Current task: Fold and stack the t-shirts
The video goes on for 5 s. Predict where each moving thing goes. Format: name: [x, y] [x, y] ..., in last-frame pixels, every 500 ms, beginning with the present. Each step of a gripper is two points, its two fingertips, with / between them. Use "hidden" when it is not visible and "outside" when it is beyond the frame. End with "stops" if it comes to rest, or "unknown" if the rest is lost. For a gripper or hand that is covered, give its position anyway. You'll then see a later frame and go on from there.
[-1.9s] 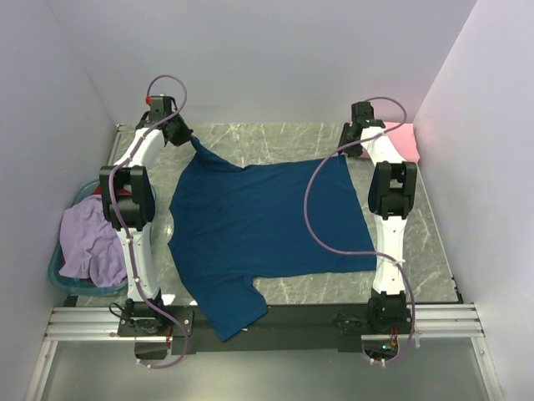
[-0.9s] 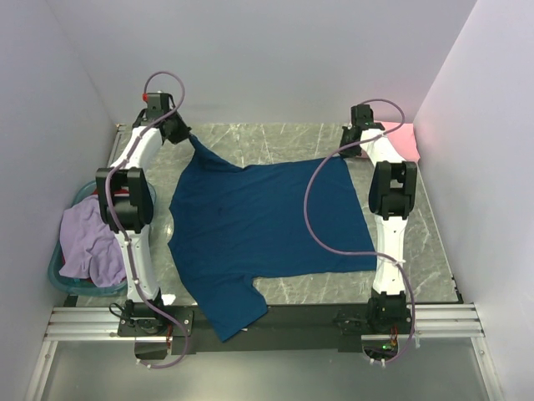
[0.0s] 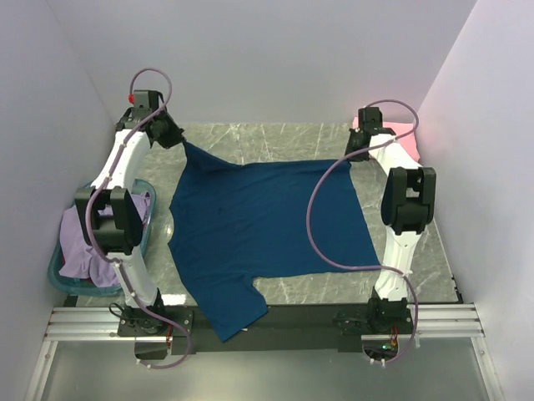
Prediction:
dark blue t-shirt: [260, 228] [260, 234] [260, 238] stops
robot's left gripper: [185, 139]/[185, 139] [182, 157]/[182, 157] [181, 178]/[181, 178] [181, 200]/[181, 200] [183, 211]/[183, 211] [185, 230]/[185, 230] [177, 236]/[188, 224] [184, 244]/[198, 231] [193, 244]/[201, 238] [200, 218]/[200, 218] [202, 193]/[202, 193]
robot's right gripper: [349, 160]/[349, 160] [353, 173]/[353, 173] [356, 185]/[356, 185] [357, 187]/[357, 187] [356, 187]/[356, 187] [329, 189]/[340, 193] [324, 189]/[334, 192] [322, 192]/[330, 197] [320, 190]/[328, 195] [330, 190]/[338, 196] [347, 192]/[353, 200]

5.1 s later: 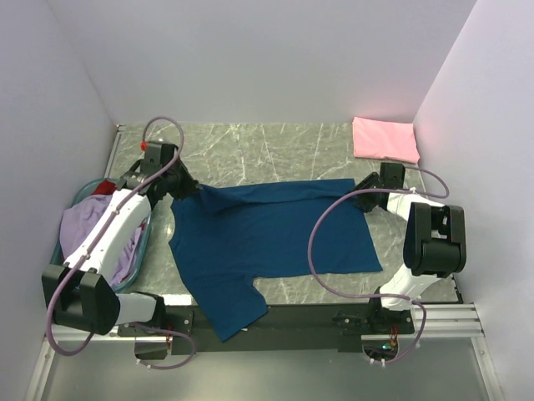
dark blue t-shirt: [260, 240] [260, 239] [260, 237] [260, 235] [262, 229] [264, 225] [266, 226] [267, 231] [266, 236] stops
robot's left gripper: [201, 188]/[201, 188] [196, 181]/[196, 181] [191, 170]/[191, 170] [187, 166]/[187, 166] [175, 157]/[175, 157] [187, 142]/[187, 142] [192, 146]/[192, 146] [188, 165]/[188, 165] [187, 193]/[187, 193] [191, 222]/[191, 222] [193, 237]/[193, 237]
robot's right gripper: [347, 193]/[353, 202] [348, 194]/[352, 202] [353, 189]/[353, 189] [357, 179]/[357, 179] [356, 171]/[356, 171] [356, 149]/[356, 149] [355, 155]/[355, 155] [359, 164]/[359, 164] [361, 179]/[361, 179] [360, 191]/[360, 191] [359, 195]/[359, 195]

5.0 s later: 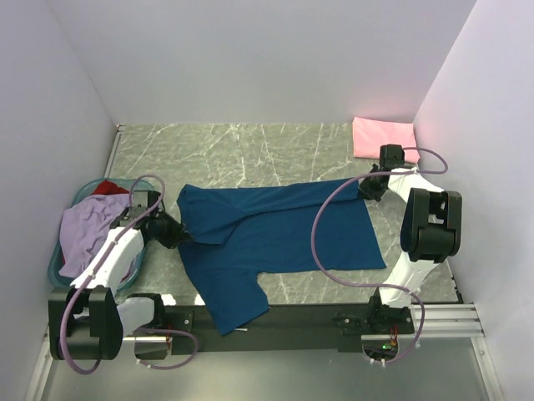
robot's left gripper: [193, 237]/[193, 237] [195, 236]/[195, 236] [208, 233]/[209, 233] [216, 234]/[216, 233] [219, 239]/[220, 238] [212, 256]/[219, 237] [188, 229]/[204, 211] [190, 190]/[197, 184] [187, 192]/[191, 189] [183, 191]/[194, 179] [187, 176]/[211, 164]
robot's right gripper: [359, 195]/[359, 195] [360, 197]/[360, 197] [361, 197]/[361, 197] [361, 197]/[361, 197] [361, 197]/[361, 197] [352, 190]/[361, 196] [320, 189]/[331, 194] [347, 176]/[351, 179] [348, 177]/[351, 181] [353, 176]/[357, 181] [327, 168]/[337, 173]

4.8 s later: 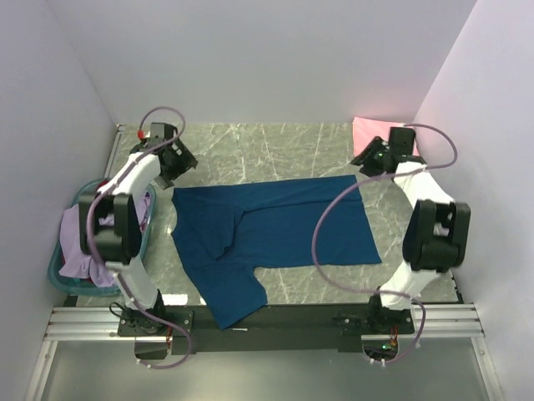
robot's left gripper: [175, 183]/[195, 168] [211, 217]/[237, 218] [221, 234]/[237, 244] [218, 232]/[235, 242] [208, 227]/[223, 234] [190, 203]/[211, 207] [186, 199]/[210, 198] [205, 217]/[218, 213] [208, 216]/[217, 213] [209, 215]/[213, 213] [221, 218]/[221, 218]
robot's right gripper: [351, 163]/[359, 169] [322, 197]/[337, 202] [326, 209]/[341, 213] [325, 209]/[341, 214] [323, 213]/[338, 217] [321, 215]/[335, 219] [319, 217]/[332, 220] stops

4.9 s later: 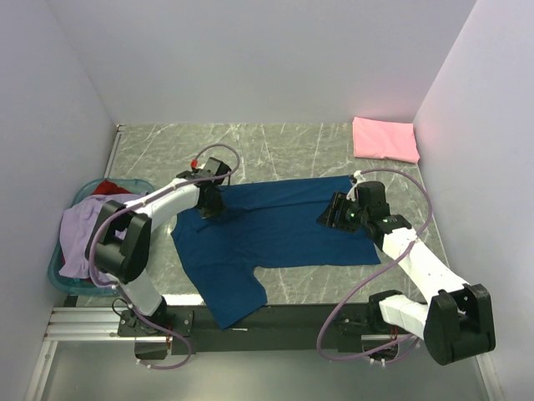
robot's left gripper: [217, 217]/[217, 217] [236, 230]/[236, 230] [238, 246]/[249, 242] [194, 241]/[212, 229] [183, 251]/[198, 239] [188, 249]/[205, 237] [192, 248]/[207, 236] [196, 249]/[210, 238] [198, 247]/[215, 236] [205, 249]/[216, 244] [210, 252]/[210, 252]
robot's right gripper: [318, 220]/[330, 223] [319, 220]/[331, 223] [316, 222]/[328, 225] [284, 228]/[290, 229] [243, 236]/[249, 237] [243, 240]/[248, 241] [245, 240]/[245, 240] stops

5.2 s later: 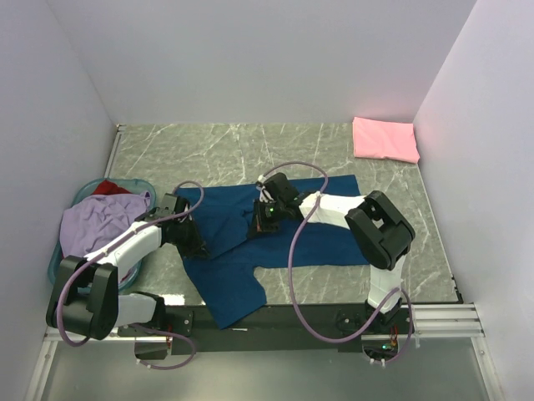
dark blue t-shirt: [263, 235] [263, 235] [263, 235] [263, 235] [263, 235] [263, 235] [263, 235] [264, 228] [265, 216] [265, 211] [265, 211]
robot's left gripper: [210, 255]/[210, 255] [211, 257]/[211, 257] [203, 258]/[213, 251] [191, 196]/[196, 192] [181, 203]/[185, 200] [176, 195]/[184, 190] [189, 194]/[196, 190] [193, 194]/[201, 190] [199, 177]/[208, 172] [188, 175]/[206, 163] [183, 231]/[199, 221]
robot's right gripper: [248, 236]/[248, 236] [250, 237]/[250, 237] [257, 231]/[264, 231] [326, 183]/[334, 186] [346, 186]/[352, 191] [355, 183]/[361, 187] [345, 180]/[350, 183] [344, 180]/[350, 183] [345, 165]/[350, 167] [349, 159]/[359, 164] [336, 198]/[348, 202]

